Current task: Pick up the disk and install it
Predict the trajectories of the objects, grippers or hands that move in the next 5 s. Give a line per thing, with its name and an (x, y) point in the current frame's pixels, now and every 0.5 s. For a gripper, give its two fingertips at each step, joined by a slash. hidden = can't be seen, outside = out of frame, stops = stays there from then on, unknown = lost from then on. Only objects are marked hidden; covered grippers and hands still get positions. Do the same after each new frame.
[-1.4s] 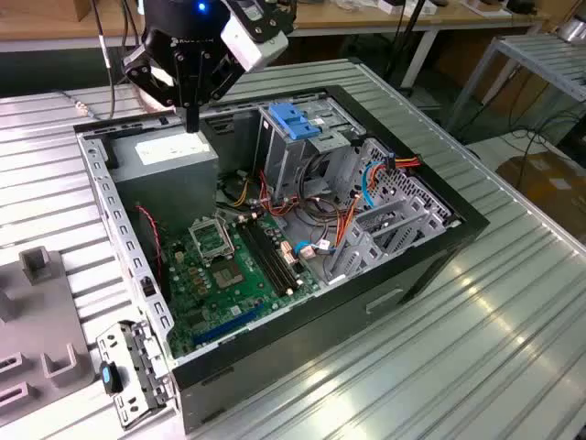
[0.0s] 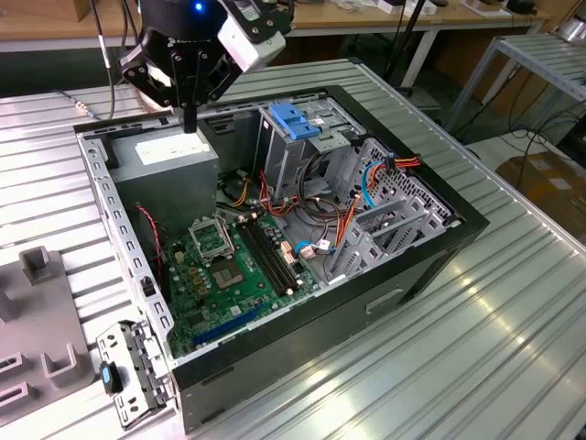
gripper: (193, 133)/(192, 133) (192, 133)/(191, 133) (188, 135)/(188, 135) (187, 135)/(187, 135) (186, 135)/(185, 135) (184, 136)/(184, 136) (183, 136)/(182, 136) (181, 137)/(180, 137) (179, 137)/(178, 137) stops

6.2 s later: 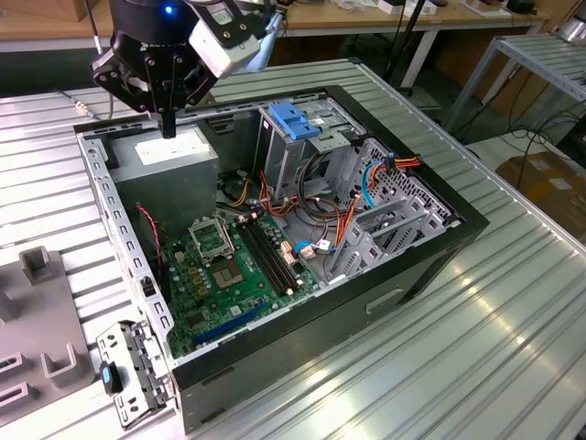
gripper: (172, 139)/(172, 139) (171, 139)/(170, 139) (169, 140)/(169, 140) (168, 140)/(167, 140) (166, 140)/(166, 140) (165, 141)/(164, 141) (163, 141)/(163, 141) (161, 142)/(161, 142) stops

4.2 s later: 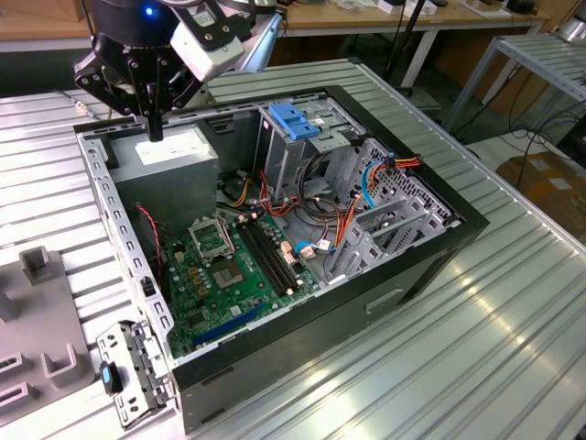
gripper: (159, 142)/(159, 142) (158, 142)/(158, 142) (157, 143)/(157, 143) (156, 143)/(155, 143) (154, 144)/(154, 144) (153, 144)/(153, 144) (152, 144)/(151, 144) (150, 145)/(150, 145) stops

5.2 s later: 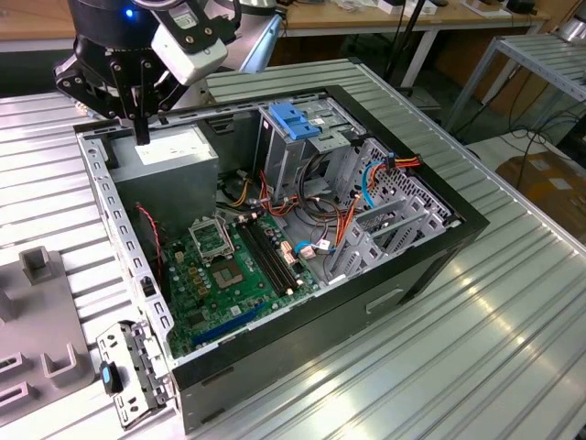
gripper: (147, 146)/(146, 146) (146, 146)/(145, 146) (146, 146)/(145, 146) (144, 146)/(143, 146) (142, 147)/(142, 147) (141, 147)/(140, 147) (139, 147)/(139, 147) stops

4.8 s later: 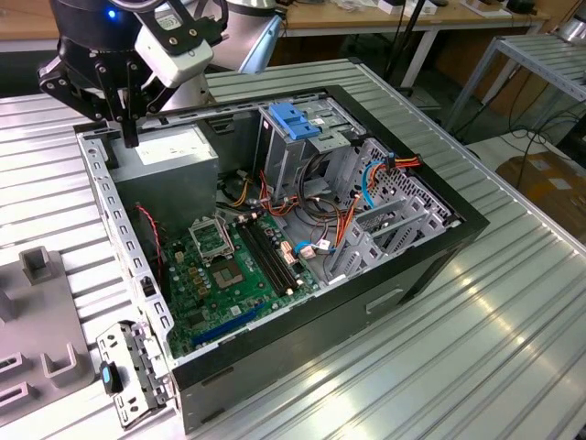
gripper: (135, 148)/(135, 148) (134, 148)/(134, 149) (133, 149)/(132, 149) (132, 149)/(131, 149) (131, 149)/(130, 149) (130, 150)/(129, 150) (128, 150)/(127, 150) (125, 151)/(125, 151) (123, 151)/(122, 151) (120, 152)/(119, 152) (117, 153)/(117, 153)

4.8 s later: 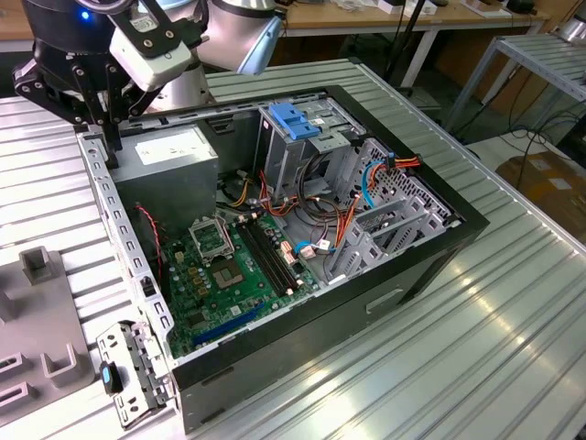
gripper: (118, 152)/(118, 152) (116, 153)/(115, 153) (112, 154)/(111, 154) (110, 154)/(109, 154) (108, 155)/(107, 155) (106, 155)/(105, 155) (103, 156)/(103, 156) (101, 156)/(101, 156) (99, 157)/(98, 157) stops

